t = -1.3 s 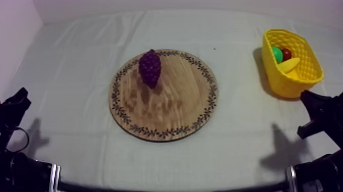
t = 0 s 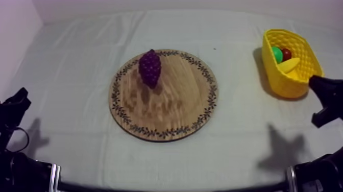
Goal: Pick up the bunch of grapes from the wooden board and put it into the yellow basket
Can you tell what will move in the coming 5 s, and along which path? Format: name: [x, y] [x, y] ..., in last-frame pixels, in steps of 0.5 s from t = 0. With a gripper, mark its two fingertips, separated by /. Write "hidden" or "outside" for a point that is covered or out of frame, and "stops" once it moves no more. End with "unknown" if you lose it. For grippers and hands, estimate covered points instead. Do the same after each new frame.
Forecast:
purple bunch of grapes: [150, 69] [150, 69] [150, 69] [150, 69] [150, 69] [150, 69] [150, 69] [150, 69] [152, 69] [153, 69] [152, 52]
robot's right gripper: [314, 81]/[314, 81] [315, 34]/[315, 34] outside [206, 4]/[206, 4] [169, 11]/[177, 9] [152, 21]/[188, 13] [142, 49]/[176, 39] [140, 65]/[171, 54] [144, 70]/[168, 60] [145, 71]/[165, 63] [144, 58]/[165, 50]

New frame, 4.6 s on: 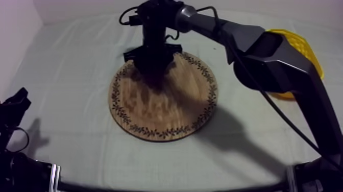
purple bunch of grapes: [153, 69] [152, 48] [179, 29] [219, 20] [282, 27] [296, 37] [296, 56] [293, 74] stops
robot's right gripper: [145, 71]/[165, 63] [144, 52]/[166, 44] [155, 32]/[179, 24] [210, 19]/[233, 14] [274, 27]/[295, 26] [293, 37]/[312, 37] [281, 56]/[305, 53] [284, 43]/[312, 42] [296, 49]/[319, 49] [311, 70]/[324, 70] [316, 91]/[319, 91]

